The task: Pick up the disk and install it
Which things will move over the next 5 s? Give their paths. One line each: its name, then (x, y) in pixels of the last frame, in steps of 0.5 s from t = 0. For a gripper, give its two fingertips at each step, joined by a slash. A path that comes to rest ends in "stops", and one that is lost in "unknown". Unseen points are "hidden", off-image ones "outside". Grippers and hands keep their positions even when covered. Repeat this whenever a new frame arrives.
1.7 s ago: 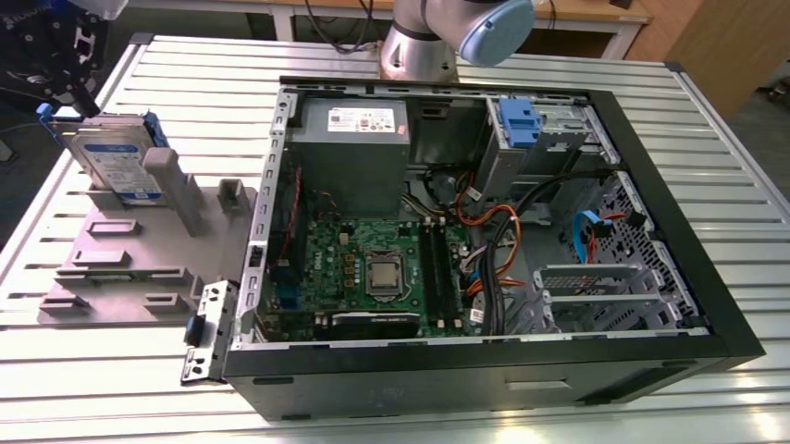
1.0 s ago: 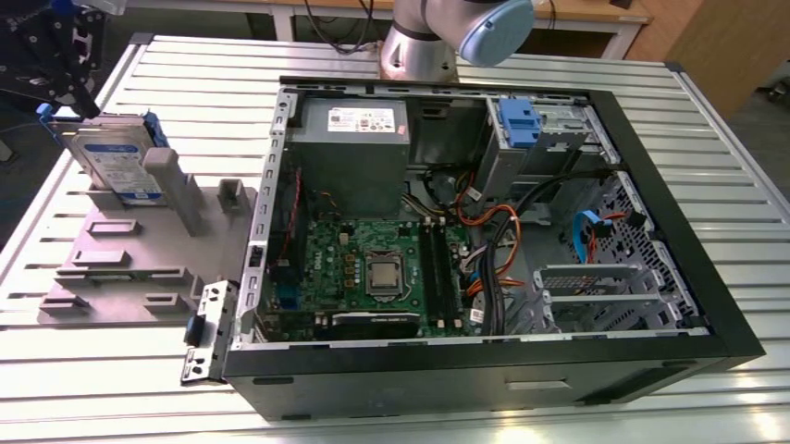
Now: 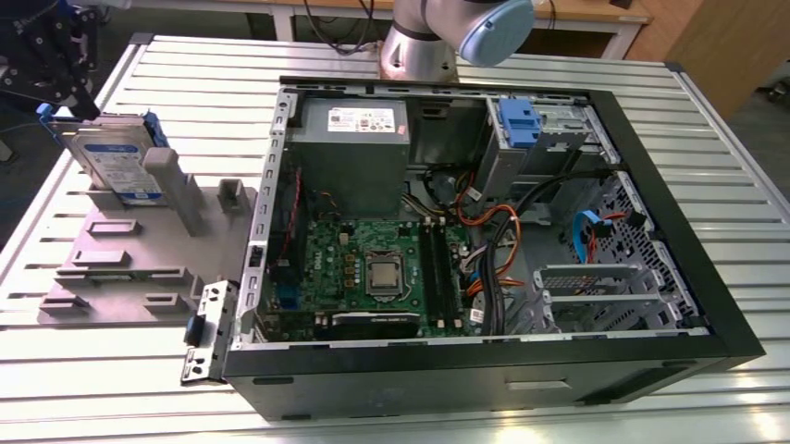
gripper: (105, 141)/(105, 141) (105, 142)/(104, 142) (104, 142)/(104, 143) (105, 141)/(105, 142) (106, 140)/(106, 140) (108, 139)/(108, 139) (111, 139)/(111, 139) (112, 138)/(112, 139) (113, 136)/(111, 141) (116, 129)/(107, 148) (118, 124)/(104, 151)

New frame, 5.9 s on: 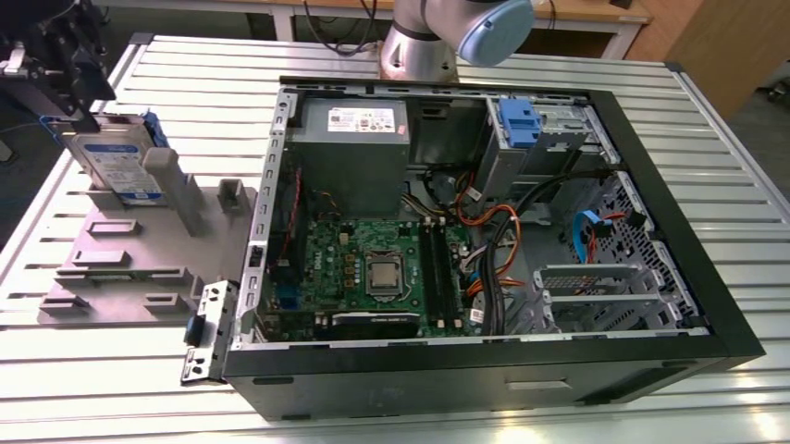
gripper: (120, 125)/(107, 155) (122, 129)/(112, 159) (124, 134)/(115, 164) (126, 140)/(119, 170) (127, 146)/(122, 175) (127, 146)/(122, 175) (126, 144)/(121, 173) (126, 143)/(121, 172) (125, 148)/(122, 169) stops

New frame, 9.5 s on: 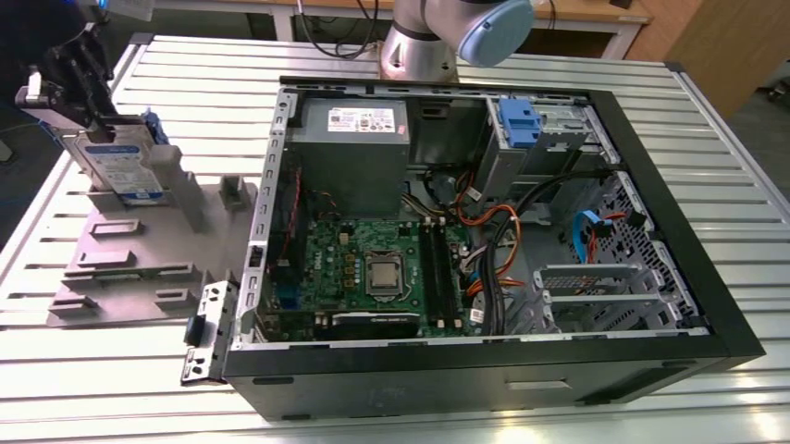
hard disk in blue caddy: (120, 159) (119, 159) (119, 160) (118, 160) (117, 160) (116, 158) (114, 155) (113, 152) (112, 150) (112, 150) (109, 145)
gripper: (126, 148)/(120, 164) (127, 148)/(120, 164) (128, 148)/(120, 164) (128, 149)/(120, 164) (128, 149)/(120, 164) (125, 143)/(117, 159) (122, 139)/(114, 154) stops

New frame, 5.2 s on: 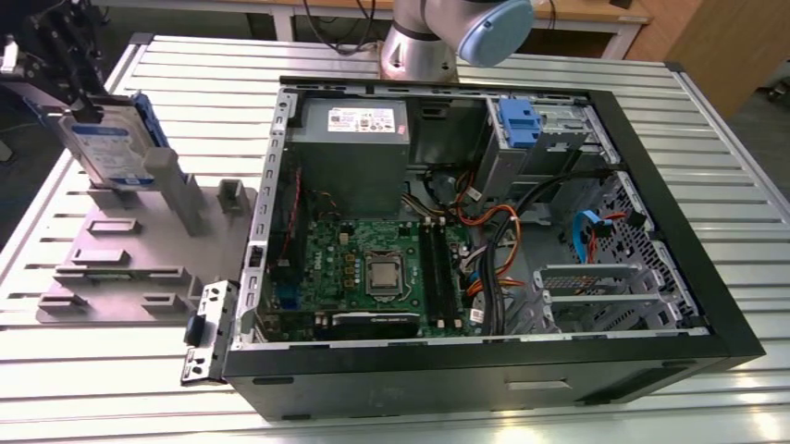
hard disk in blue caddy: (107, 143) (99, 131) (91, 113) (83, 95) (74, 78) (67, 61) (60, 45) (53, 28) (53, 25) (54, 25) (67, 25)
gripper: (115, 129)/(107, 144) (106, 115)/(98, 130) (95, 98)/(87, 113) (84, 79)/(74, 95) (71, 59)/(61, 75) (57, 37)/(46, 52) (39, 8)/(25, 23) outside/(13, 5) outside/(12, 3) outside/(15, 3) outside/(28, 3)

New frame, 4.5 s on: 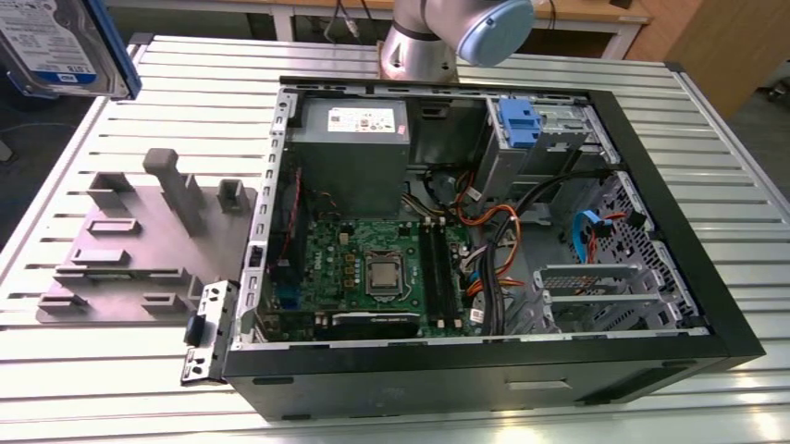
hard disk in blue caddy: (54, 25) (67, 25) (79, 26) (92, 26) (108, 28) (124, 29) (140, 29) (157, 29) (174, 30) (193, 31) (212, 32)
gripper: outside/(15, 3) outside/(28, 3) outside/(43, 3) outside/(60, 3) outside/(79, 4) outside/(97, 4) outside/(117, 4) outside/(137, 4) outside/(158, 4) outside/(180, 3) outside/(203, 3)

